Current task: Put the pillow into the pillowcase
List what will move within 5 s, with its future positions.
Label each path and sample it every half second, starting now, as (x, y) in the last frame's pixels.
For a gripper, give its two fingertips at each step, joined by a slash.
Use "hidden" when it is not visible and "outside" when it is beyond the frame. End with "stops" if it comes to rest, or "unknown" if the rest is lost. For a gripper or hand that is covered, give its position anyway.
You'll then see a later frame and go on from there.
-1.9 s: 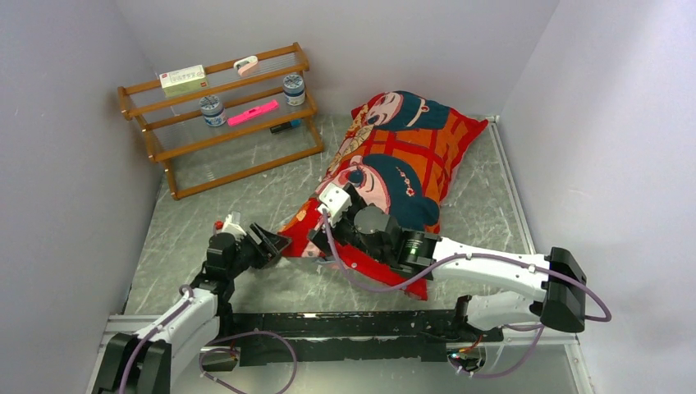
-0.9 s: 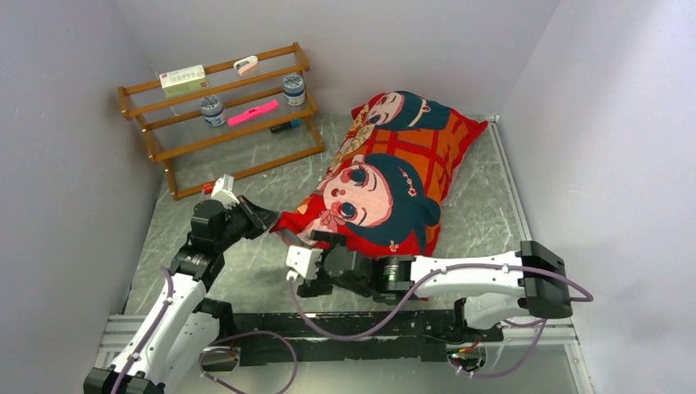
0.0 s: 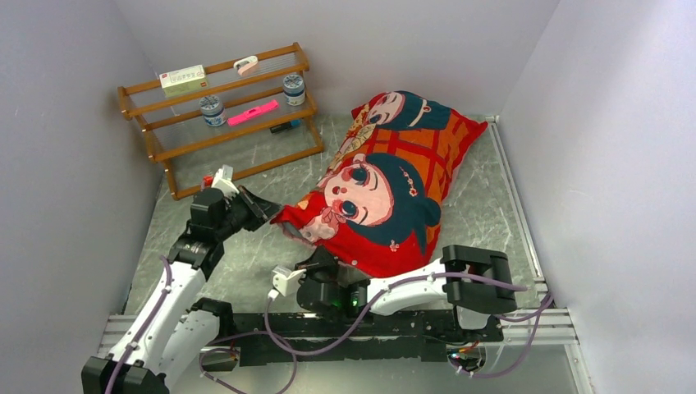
robot's left gripper: (281, 206)/(281, 206) (258, 187)/(271, 180) (278, 236)/(287, 229) (287, 249)/(292, 235) (291, 244)/(291, 232) (293, 231)/(292, 222) (305, 237)/(305, 228) (300, 233)/(300, 227) (300, 236)/(299, 232) (301, 233)/(301, 229) (296, 226)/(296, 226)
robot's right gripper: (318, 246)/(318, 246) (322, 225)/(322, 225) (319, 227)/(319, 227) (317, 228)/(317, 228) (316, 229)/(316, 229) (315, 229)/(315, 229) (315, 230)/(315, 230) (316, 230)/(316, 230) (316, 230)/(316, 230) (315, 231)/(315, 231) (315, 239)/(318, 235)

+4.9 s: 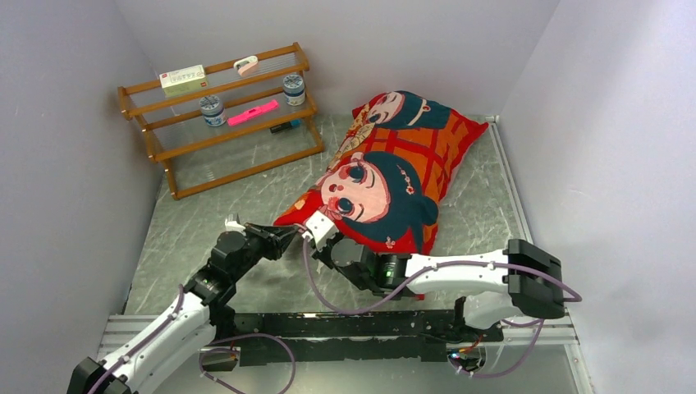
robot's left gripper: (297, 226)/(297, 226) (304, 218)/(304, 218) (304, 207)/(304, 207) (308, 205)/(308, 205) (307, 203)/(307, 203) (307, 203)/(307, 203) (307, 202)/(307, 202) (305, 202)/(305, 200) (296, 217)/(296, 204) (301, 215)/(302, 206) (302, 208)/(302, 200)
robot's right gripper: (316, 237)/(317, 235) (311, 232)/(321, 222) (318, 230)/(322, 225) (326, 225)/(332, 216) (325, 223)/(332, 213) (319, 225)/(329, 210) (317, 225)/(325, 214) (320, 221)/(320, 221) stops

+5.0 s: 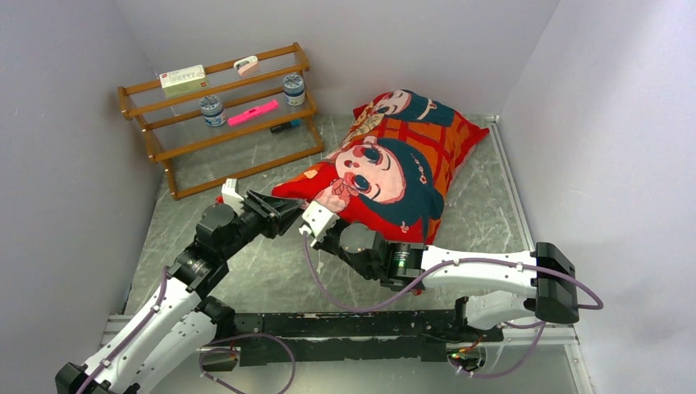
robot's right gripper: (316, 218)/(316, 218) (315, 220)/(315, 220) (315, 220)/(315, 220) (313, 222)/(313, 222) (313, 206)/(321, 196) (320, 207)/(326, 200) (324, 205)/(326, 201) (323, 210)/(323, 210) (317, 210)/(317, 210) (320, 214)/(320, 214) (318, 219)/(323, 211)

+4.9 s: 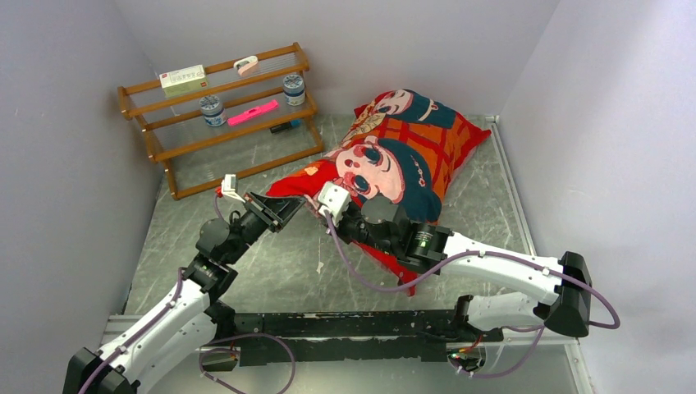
robot's right gripper: (319, 217)/(322, 212) (313, 230)/(324, 203) (307, 223)/(316, 198) (306, 211)/(311, 197) (309, 205)/(311, 200) (308, 204)/(310, 200) (306, 207)/(309, 201) (308, 204)/(308, 204) (307, 222)/(316, 209) (311, 226)/(325, 207) (315, 211)/(323, 200)

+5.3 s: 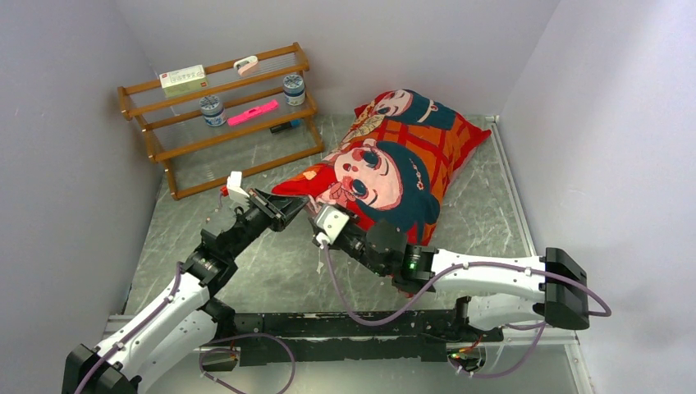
robot's right gripper: (309, 217)/(317, 203) (314, 211)/(314, 211) (311, 204)/(314, 200) (313, 207)/(313, 207) (314, 200)/(314, 200) (318, 202)/(318, 202) (316, 206)/(316, 206) (314, 207)/(314, 207) (316, 206)/(316, 206) (312, 213)/(320, 201) (307, 229)/(325, 201)

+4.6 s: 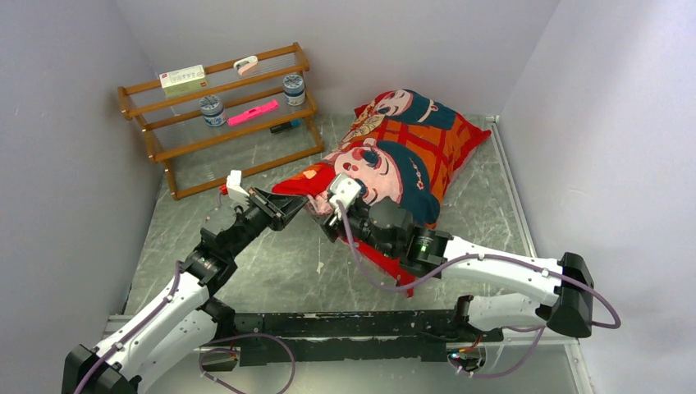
robot's right gripper: (311, 215)/(326, 197) (308, 227)/(324, 201) (312, 221)/(321, 207) (309, 213)/(316, 202) (307, 210)/(311, 204) (310, 206)/(310, 206) (311, 210)/(317, 201) (310, 204)/(313, 199) (310, 201)/(312, 198) (312, 200)/(315, 197) (325, 203)/(347, 179)

